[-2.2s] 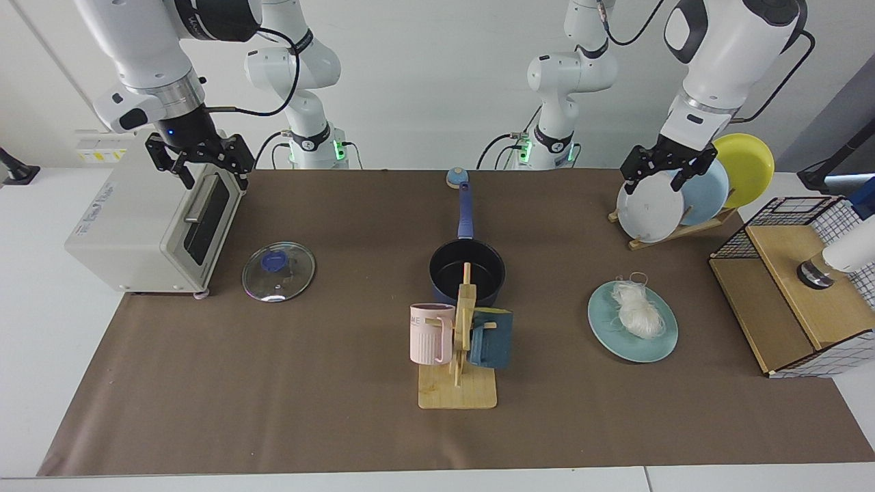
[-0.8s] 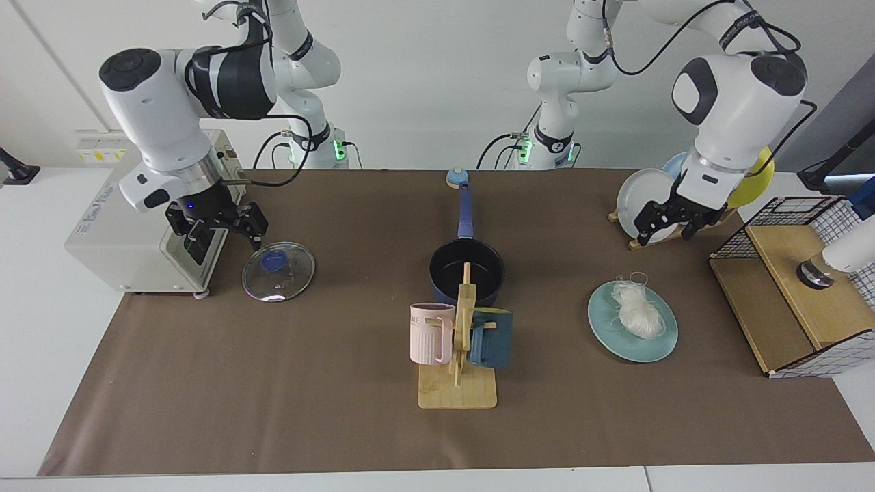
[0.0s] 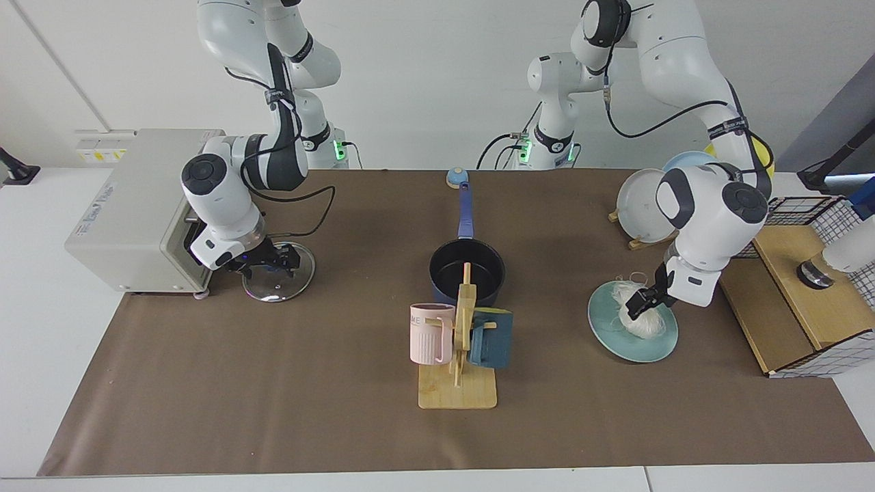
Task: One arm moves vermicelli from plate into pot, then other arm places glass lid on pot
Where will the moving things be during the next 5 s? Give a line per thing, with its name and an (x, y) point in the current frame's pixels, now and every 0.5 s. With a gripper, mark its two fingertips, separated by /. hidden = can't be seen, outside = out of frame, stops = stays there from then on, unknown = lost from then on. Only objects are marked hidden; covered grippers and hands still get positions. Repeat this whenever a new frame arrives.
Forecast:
glass lid with blue knob: (278, 272) (278, 272) (275, 271) (267, 258) (254, 243) (240, 221) (233, 209) (235, 209) (241, 210) (277, 212) (336, 214)
white vermicelli bundle: (637, 309) (637, 309) (637, 309) (611, 283) (576, 250) (508, 249) (478, 265) (474, 277) (474, 281) stops
robot's left gripper: (633, 316)/(665, 304) (620, 323)/(651, 311) (624, 320)/(644, 312) (630, 308)/(643, 301) (571, 262)/(585, 255) (483, 249)/(499, 246) (465, 264)/(480, 261) (460, 277)/(476, 274) (464, 283)/(478, 280) (472, 276)/(507, 266) (552, 248)/(590, 236)
robot's right gripper: (253, 277)/(291, 275) (262, 270)/(299, 267) (266, 269)/(289, 266) (263, 264)/(282, 262) (247, 243)/(268, 241) (229, 219)/(251, 216) (226, 208)/(247, 206) (227, 208)/(249, 206) (232, 209)/(254, 207) (257, 212)/(277, 210) (329, 212)/(349, 212)

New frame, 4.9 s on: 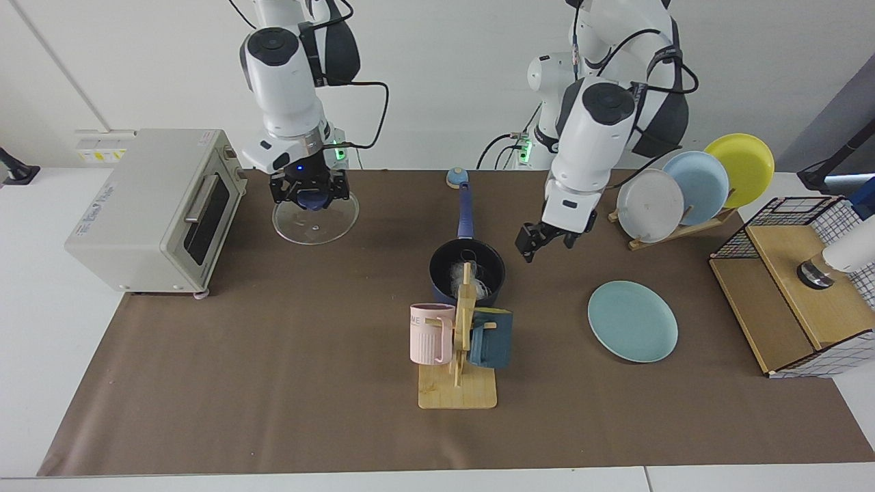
glass lid with blue knob: (316, 215) (391, 213) (443, 232) (464, 259) stops
robot's left gripper: (529, 259)/(566, 246) (609, 217)/(649, 209) (628, 213)/(668, 208) (639, 212)/(681, 209) stops
robot's right gripper: (308, 213)/(328, 212) (382, 211)/(401, 212) (435, 230)/(453, 232) (455, 261)/(474, 263) (460, 266)/(477, 267) (459, 266)/(477, 268) (454, 266)/(480, 269) (449, 248)/(489, 253) (404, 221)/(449, 222) (279, 230)/(325, 233) (189, 203)/(240, 202)

